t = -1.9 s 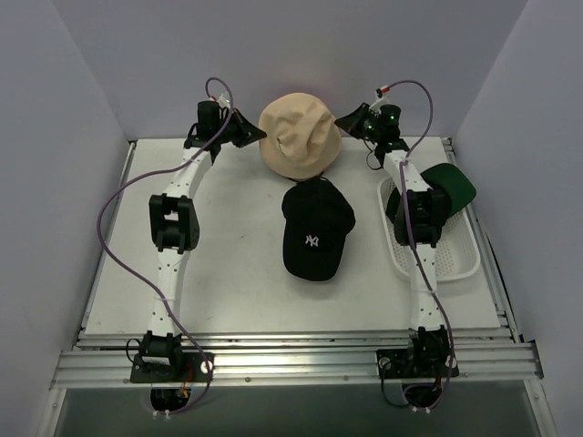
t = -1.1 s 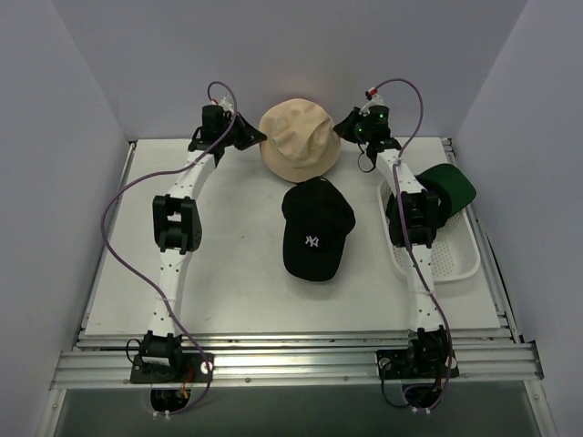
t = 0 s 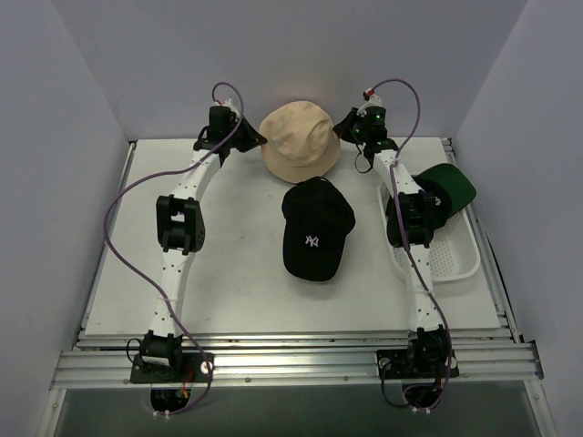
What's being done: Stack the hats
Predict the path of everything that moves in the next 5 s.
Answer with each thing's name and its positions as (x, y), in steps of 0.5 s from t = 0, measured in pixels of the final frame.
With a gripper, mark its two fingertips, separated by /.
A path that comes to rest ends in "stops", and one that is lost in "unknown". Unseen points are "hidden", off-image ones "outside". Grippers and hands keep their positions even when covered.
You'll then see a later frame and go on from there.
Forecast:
green baseball cap: (429, 198) (429, 198) (429, 198) (429, 198) (429, 198) (429, 198) (429, 198) (429, 198) (426, 198) (422, 197) (428, 174)
robot's left gripper: (263, 141)/(263, 141) (252, 149)/(258, 145) (246, 155)/(253, 151) (227, 127)/(250, 117) (257, 169)/(287, 170) (267, 227)/(295, 236) (255, 232)/(283, 242) (247, 227)/(275, 236) stops
robot's right gripper: (336, 128)/(336, 128) (336, 135)/(336, 135) (343, 141)/(347, 142) (365, 109)/(372, 112) (418, 131)/(435, 141) (448, 161)/(466, 179) (468, 157)/(485, 176) (462, 168)/(479, 185) (462, 175)/(477, 190) (464, 185)/(465, 186) (480, 154)/(480, 154)

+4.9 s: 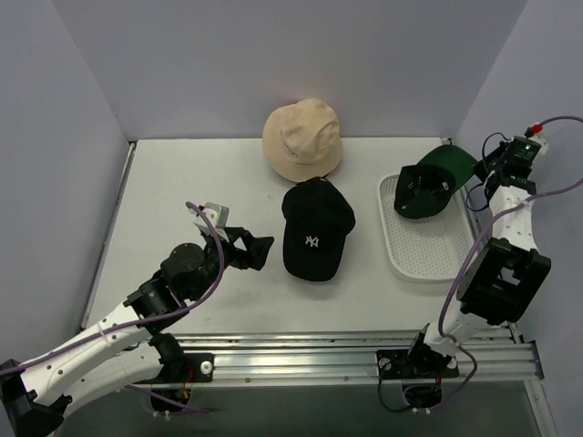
green baseball cap: (433, 182) (409, 143) (384, 126) (327, 133) (296, 155) (287, 168) (295, 170) (295, 171) (295, 163) (296, 162) (294, 171)
robot's left gripper: (244, 227)/(273, 236) (248, 182)/(279, 190) (286, 136)/(317, 140) (294, 122)/(321, 115) (240, 124)/(262, 108) (233, 142)/(252, 127) (212, 145)/(229, 133) (236, 161)/(244, 143) (246, 152)/(246, 152) (246, 144)/(246, 144) (248, 168)/(249, 168)
robot's right gripper: (476, 165)/(476, 165) (457, 103)/(457, 103) (447, 102)/(447, 102) (378, 98)/(378, 98) (281, 136)/(281, 136) (263, 147)/(263, 147) (267, 142)/(267, 142) (254, 158)/(254, 158) (237, 174)/(238, 172) (256, 205)/(277, 183) (326, 156)/(353, 153)

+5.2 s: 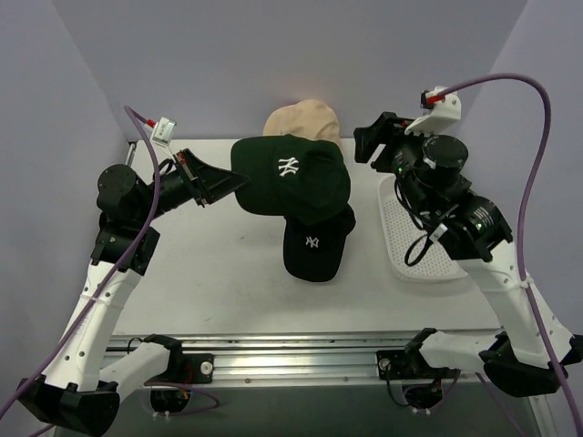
green baseball cap: (293, 178) (291, 173) (295, 173) (305, 176) (307, 200) (305, 216) (308, 220) (313, 222) stops
robot's left gripper: (248, 175)/(248, 175) (247, 172)/(247, 172) (247, 172)/(248, 172) (268, 204)/(270, 204) (265, 228)/(271, 229) (263, 249)/(270, 251) (246, 242)/(263, 241) (257, 232)/(272, 233) (269, 226)/(282, 233) (271, 224)/(279, 232) (278, 226)/(282, 232)
robot's right gripper: (356, 129)/(380, 131) (325, 157)/(341, 155) (329, 158)/(334, 158) (340, 133)/(341, 133) (335, 159)/(336, 158) (319, 183)/(320, 182) (317, 190)/(317, 189) (312, 192)/(313, 191) stops

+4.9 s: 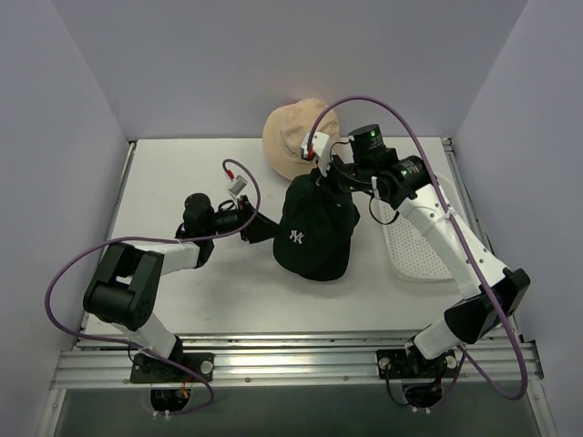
robot's left gripper: (278, 226)/(282, 232) (276, 225)/(282, 234) (280, 232)/(282, 234) (278, 233)/(279, 234) (294, 246)/(294, 246) (297, 246)/(297, 246) (298, 253)/(298, 253) (304, 257)/(304, 257) (300, 248)/(305, 254) (288, 242)/(296, 249) (289, 245)/(297, 251)
robot's right gripper: (311, 194)/(311, 192) (311, 194)/(311, 192) (311, 193)/(311, 192) (311, 188)/(312, 187) (314, 178)/(315, 177) (318, 178)/(319, 176) (307, 183)/(321, 166) (319, 173)/(340, 164) (354, 201)/(368, 199) (356, 221)/(361, 220) (369, 222)/(369, 222)

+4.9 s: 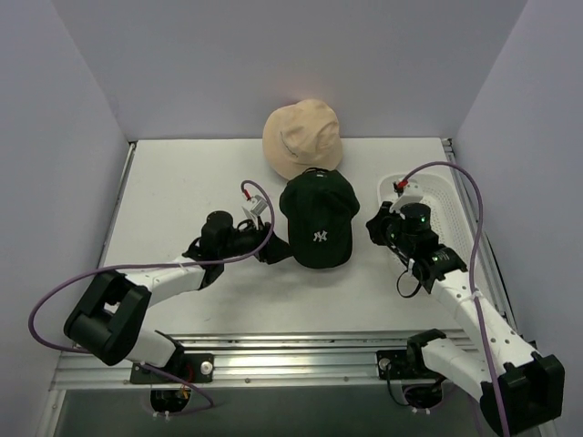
green baseball cap: (320, 217) (320, 217) (321, 217) (322, 217) (318, 217) (317, 217) (317, 217) (317, 217) (320, 218) (320, 220) (325, 205)
robot's left gripper: (288, 244)/(296, 250) (291, 247)/(298, 253) (298, 248)/(300, 249) (308, 251)/(308, 251) (323, 256)/(323, 256) (314, 242)/(319, 247) (256, 162)/(265, 164) (276, 177)/(285, 179) (293, 183)/(301, 186) (292, 186)/(301, 189) (278, 205)/(288, 207)
robot's right gripper: (368, 223)/(368, 223) (362, 223)/(362, 223) (359, 223)/(359, 223) (353, 225)/(353, 225) (349, 226)/(349, 226) (349, 225)/(349, 225) (350, 190)/(350, 190) (346, 171)/(346, 171) (375, 180)/(387, 183) (338, 218)/(350, 219) (345, 175)/(356, 175)

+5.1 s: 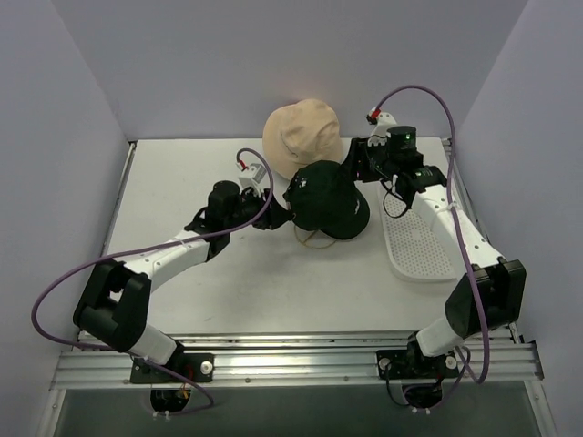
robot's left gripper: (282, 211)/(292, 214) (268, 176)/(281, 178) (278, 186)/(291, 189) (284, 186)/(295, 189) (287, 179)/(293, 180) (288, 190)/(293, 190) (281, 200)/(288, 200) (270, 195)/(284, 195) (247, 168)/(272, 166) (243, 214)/(267, 226) (239, 234)/(261, 248)
robot's right gripper: (341, 168)/(352, 167) (339, 172)/(351, 170) (341, 174)/(353, 172) (342, 175)/(354, 173) (342, 174)/(353, 172) (339, 168)/(350, 166) (335, 172)/(344, 171) (347, 168)/(359, 168) (362, 155)/(392, 159) (354, 206)/(385, 207) (364, 218)/(394, 221)

